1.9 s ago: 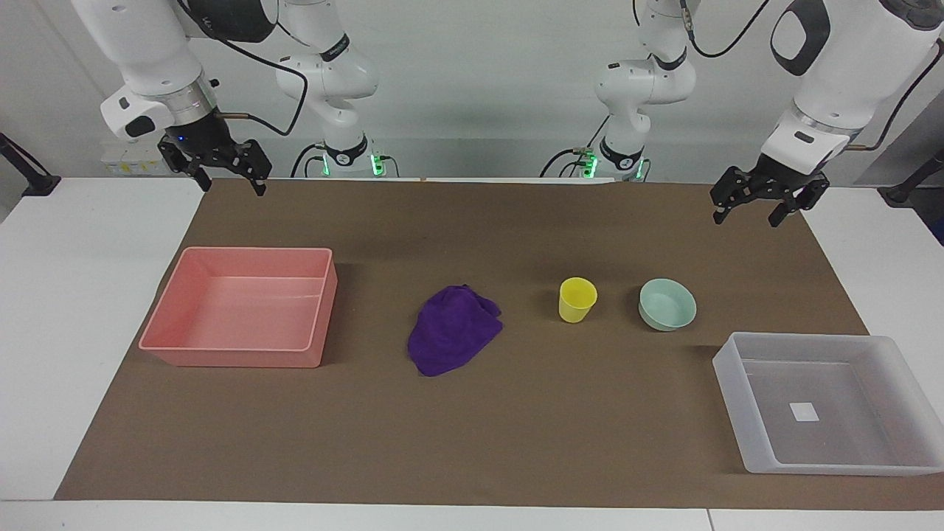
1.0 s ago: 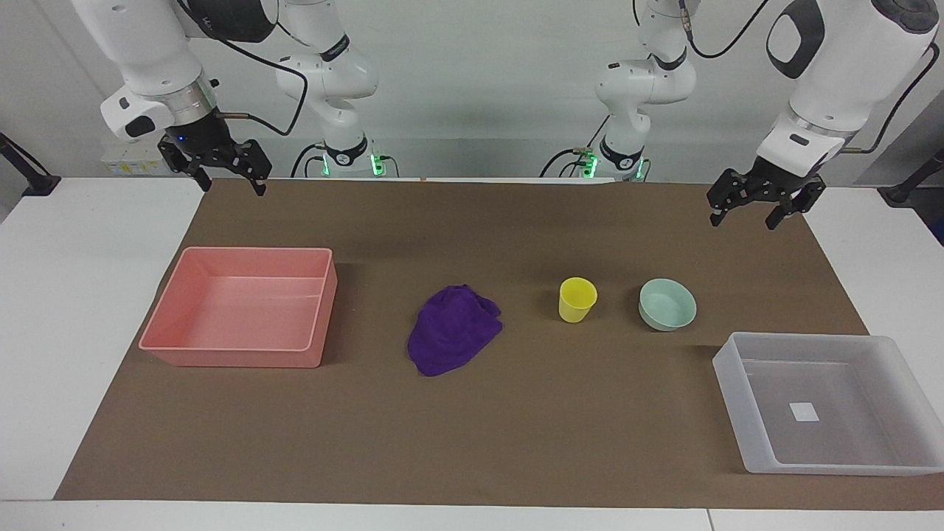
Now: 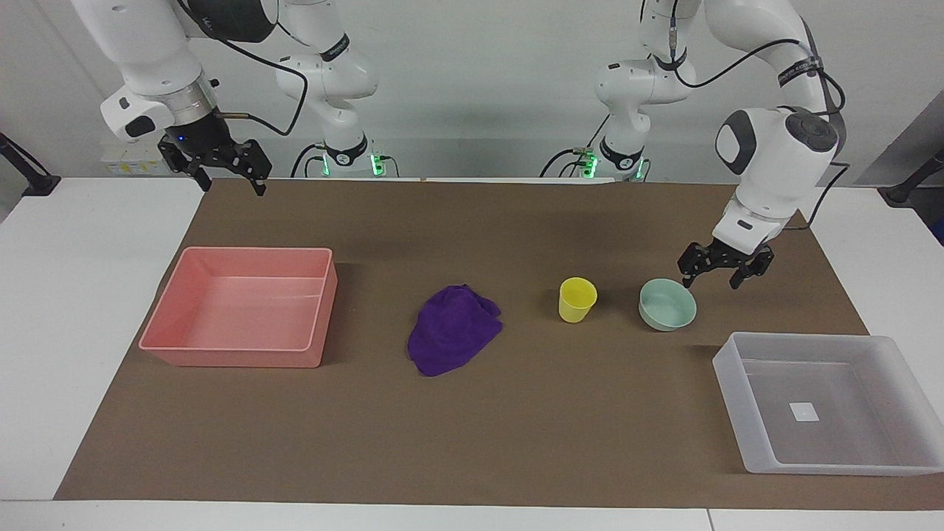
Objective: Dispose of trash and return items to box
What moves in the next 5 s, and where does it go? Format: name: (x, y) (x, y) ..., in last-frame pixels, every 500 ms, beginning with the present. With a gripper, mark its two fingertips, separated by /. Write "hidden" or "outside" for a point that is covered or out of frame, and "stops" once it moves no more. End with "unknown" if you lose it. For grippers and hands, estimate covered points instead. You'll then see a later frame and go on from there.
purple cloth: (454, 329) (454, 329) (454, 329) (454, 329) (454, 329) (454, 329) (454, 329) (453, 331) (449, 332) (434, 324) (386, 299)
mint green bowl: (667, 304) (667, 304) (666, 304) (668, 304) (705, 310) (751, 326) (786, 365) (815, 406) (813, 407) (807, 406) (805, 406)
robot's left gripper: (689, 285)/(733, 286) (679, 306)/(719, 305) (673, 314)/(709, 313) (685, 316)/(687, 316) (729, 306)/(730, 306) (786, 337)/(788, 337) (834, 393)/(836, 393) (836, 405)/(837, 405) (834, 407)/(836, 406) (830, 407)/(854, 402) (799, 363)/(847, 362)
robot's right gripper: (209, 187)/(260, 192) (204, 186)/(254, 192) (214, 197)/(266, 201) (294, 237)/(344, 239) (355, 296)/(402, 297) (408, 317)/(451, 316) (431, 324)/(471, 323) (434, 320)/(474, 317) (443, 317)/(458, 316) (432, 304)/(437, 304) (385, 277)/(390, 278)

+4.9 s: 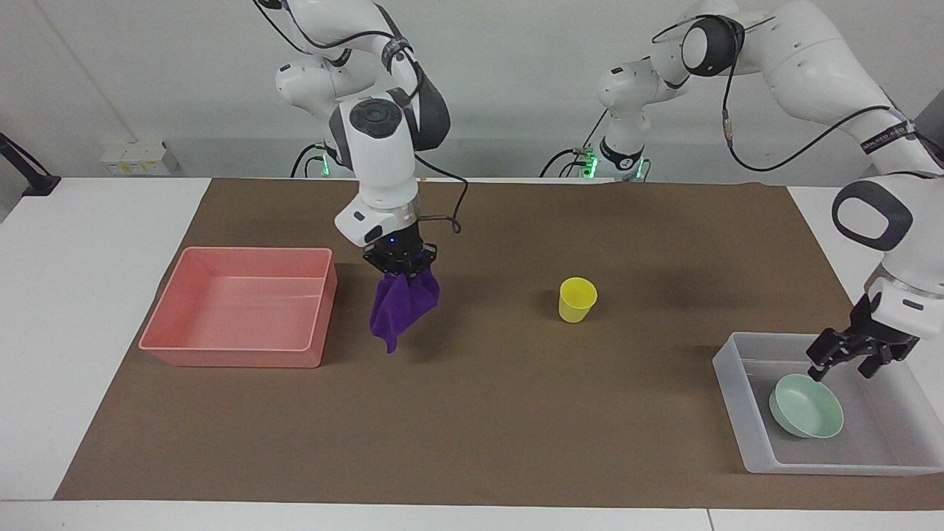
purple cloth: (403, 304) (343, 285) (265, 288) (252, 291) (256, 304) (263, 314) stops
yellow cup: (577, 299) (577, 299) (577, 299) (577, 299) (577, 299) (614, 311) (692, 329) (762, 343) (808, 382) (807, 389) (807, 391)
robot's left gripper: (823, 381)/(868, 377) (713, 320)/(761, 324) (610, 311)/(653, 315) (580, 304)/(618, 309) (590, 308)/(598, 308) (617, 310)/(618, 310) (726, 331)/(727, 331) (819, 351)/(820, 350) (831, 380)/(832, 380) (826, 387)/(827, 387) (820, 389)/(842, 383)
robot's right gripper: (403, 284)/(408, 284) (335, 266)/(340, 267) (259, 271)/(264, 271) (248, 283)/(253, 283) (255, 300)/(260, 300) (237, 300)/(274, 300) (252, 286)/(297, 288) (231, 239)/(280, 243) (209, 199)/(262, 204) stops

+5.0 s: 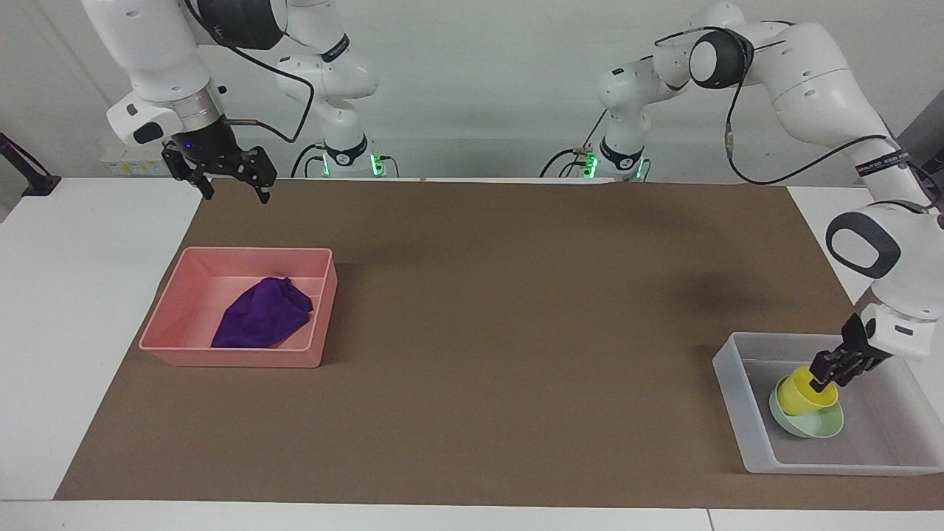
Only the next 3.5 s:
robot's left gripper: (820, 389)/(842, 383) (766, 341)/(815, 341) (733, 274)/(785, 278) (735, 221)/(788, 226) (730, 200)/(784, 205) stops

